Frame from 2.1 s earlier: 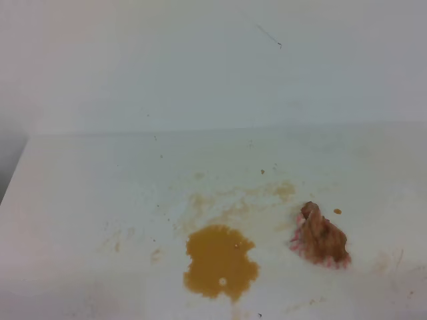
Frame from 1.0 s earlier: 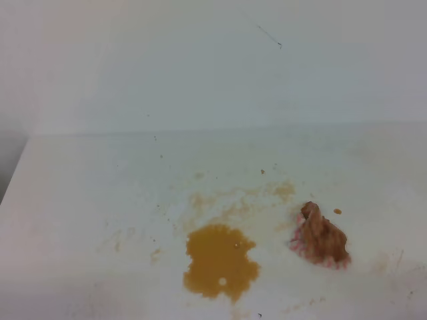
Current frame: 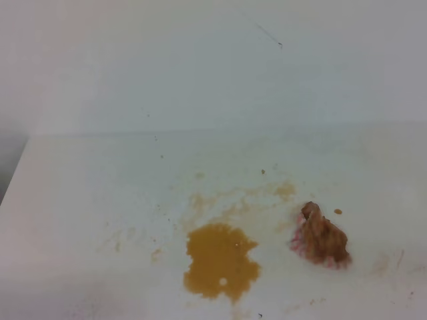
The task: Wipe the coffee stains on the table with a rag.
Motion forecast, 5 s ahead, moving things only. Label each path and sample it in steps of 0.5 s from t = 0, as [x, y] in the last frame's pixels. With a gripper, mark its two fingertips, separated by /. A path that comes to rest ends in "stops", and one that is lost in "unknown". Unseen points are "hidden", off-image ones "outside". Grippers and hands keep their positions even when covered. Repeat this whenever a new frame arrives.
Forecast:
stained pink striped rag: [320, 239] [320, 239] [320, 239] [320, 239] [320, 239] [297, 236] [258, 233] [213, 269] [202, 279] [212, 250] [232, 227]
robot's right gripper: outside outside outside [347, 146]/[355, 138] [302, 200]/[327, 183] [308, 234]/[324, 224] [274, 218]/[276, 216] [193, 265]/[194, 262] [191, 269]/[193, 266] [211, 235]/[213, 233] [220, 191]/[222, 188]

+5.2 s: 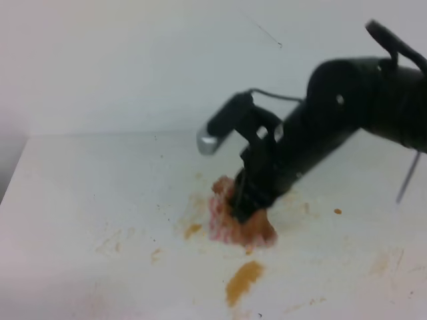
stained pink striped rag: [240, 217] [245, 248] [251, 254] [256, 183] [218, 215] [197, 214] [241, 205] [312, 209] [311, 209] [306, 219] [306, 219]
robot's right gripper: [232, 205]/[234, 203] [238, 278]/[239, 275] [257, 237]/[259, 236] [257, 169]/[259, 167] [222, 204]/[223, 203] [178, 222]/[179, 221] [260, 117]/[261, 115] [318, 177]/[322, 174] [319, 190]/[333, 176] [338, 151]/[338, 151] [379, 142]/[379, 142]

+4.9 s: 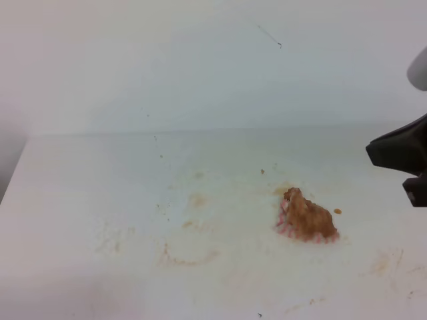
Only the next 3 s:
robot's right gripper: [375, 142]/[375, 142] [425, 149]/[425, 149] outside outside outside outside outside

